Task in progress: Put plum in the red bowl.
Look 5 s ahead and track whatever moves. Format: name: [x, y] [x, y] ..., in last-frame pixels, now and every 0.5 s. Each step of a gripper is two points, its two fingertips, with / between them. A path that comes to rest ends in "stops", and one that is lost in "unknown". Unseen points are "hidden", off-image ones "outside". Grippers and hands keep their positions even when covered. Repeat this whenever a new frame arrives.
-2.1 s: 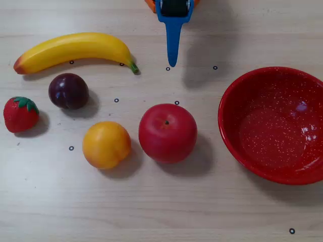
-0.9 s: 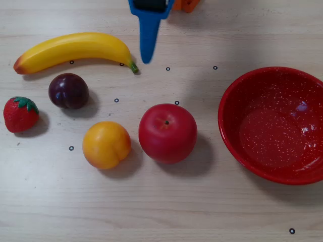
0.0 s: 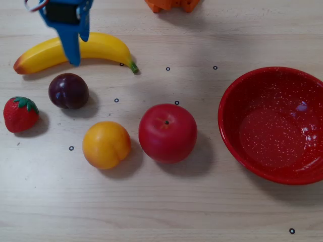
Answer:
dark purple plum: [69, 91] [69, 91] [69, 91] [69, 91] [69, 91] [69, 91] [69, 91] [69, 91] [69, 91] [66, 86] [59, 71]
blue robot gripper: [75, 65]/[85, 40] [48, 101]/[70, 49] [42, 123]/[64, 65] [52, 127]/[68, 69] [58, 131]/[71, 73] [64, 136]/[74, 77] [64, 137]/[74, 78] [65, 135]/[74, 78] [69, 128]/[74, 78] [68, 117]/[71, 72] [60, 102]/[63, 59]

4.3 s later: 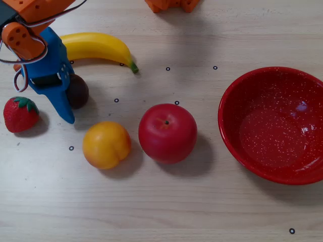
dark purple plum: [69, 91] [62, 77] [55, 63] [86, 39] [179, 10] [288, 48] [284, 103] [289, 137] [299, 142] [302, 136] [296, 136]
blue robot gripper: [72, 123]/[74, 78] [64, 108]/[66, 65] [56, 93]/[59, 52] [88, 70]/[88, 33] [187, 40]/[171, 12] [320, 69]/[265, 58] [315, 120]/[262, 112] [308, 116]/[264, 103] [262, 83]/[242, 76] [220, 64]/[217, 62] [200, 67]/[197, 63]

